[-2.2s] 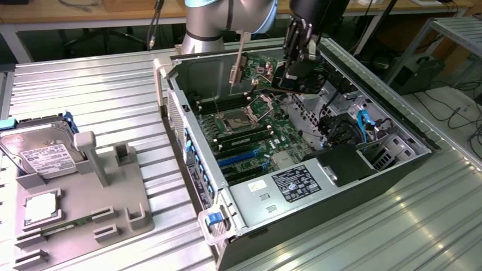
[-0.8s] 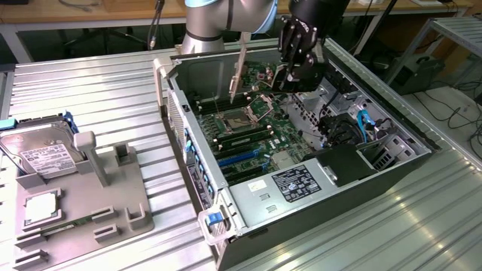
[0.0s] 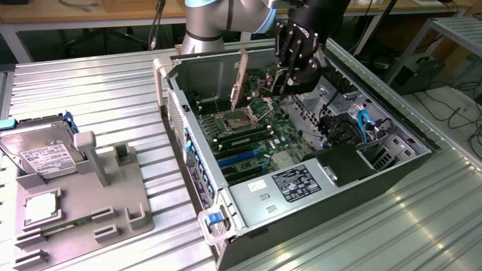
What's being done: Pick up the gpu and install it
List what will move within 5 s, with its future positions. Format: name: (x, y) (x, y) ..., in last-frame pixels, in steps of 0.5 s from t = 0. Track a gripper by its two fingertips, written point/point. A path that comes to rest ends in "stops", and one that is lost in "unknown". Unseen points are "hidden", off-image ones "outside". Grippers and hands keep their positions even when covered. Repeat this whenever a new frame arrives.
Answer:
graphics card with fan: (279, 78) (278, 80) (278, 83) (278, 85) (277, 87) (276, 89) (274, 91) (272, 92) (269, 95) (265, 101) (261, 106)
gripper: (280, 85)/(285, 92) (280, 87)/(285, 93) (280, 88)/(285, 95) (280, 91)/(285, 98) (281, 94)/(287, 101) (281, 94)/(286, 101) (279, 92)/(284, 99) (274, 95)/(279, 102) (272, 99)/(277, 106) (266, 104)/(271, 110) (264, 107)/(269, 114)

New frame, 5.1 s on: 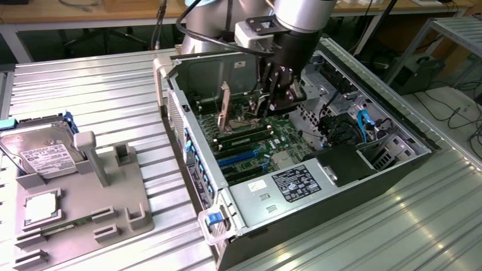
graphics card with fan: (261, 107) (258, 110) (255, 114) (252, 120) (249, 128) (244, 136) (240, 144) (238, 149) stops
gripper: (264, 108)/(268, 115) (260, 111)/(264, 118) (259, 115)/(263, 121) (259, 118)/(263, 125) (252, 127)/(256, 134) (249, 135)/(253, 142) (244, 147)/(247, 153) (240, 151)/(243, 158) stops

